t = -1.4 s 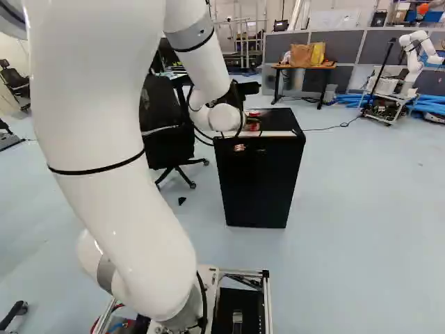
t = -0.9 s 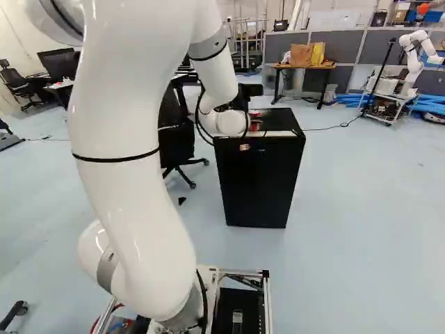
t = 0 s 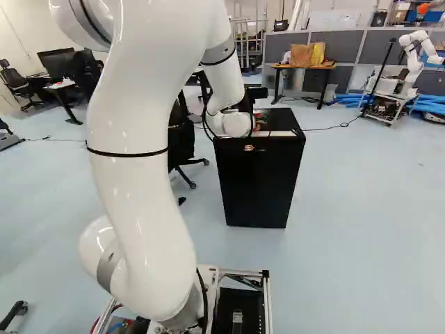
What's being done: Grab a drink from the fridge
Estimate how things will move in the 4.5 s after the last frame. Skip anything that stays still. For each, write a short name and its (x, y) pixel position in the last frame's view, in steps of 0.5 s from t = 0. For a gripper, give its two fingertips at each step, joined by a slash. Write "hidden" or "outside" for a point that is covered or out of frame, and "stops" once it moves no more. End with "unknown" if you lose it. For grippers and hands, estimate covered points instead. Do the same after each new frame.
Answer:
red drink can: (256, 120) (256, 115) (255, 109) (253, 107) (248, 110) (238, 114) (224, 122) (213, 133) (206, 143) (203, 148)
robot gripper: (248, 121)/(266, 122) (249, 115)/(265, 116) (249, 109)/(264, 110) (248, 108)/(263, 109) (243, 110)/(258, 111) (232, 114)/(248, 115) (218, 123)/(234, 124) (206, 135)/(222, 135) (198, 145)/(214, 146) (195, 150)/(212, 150)

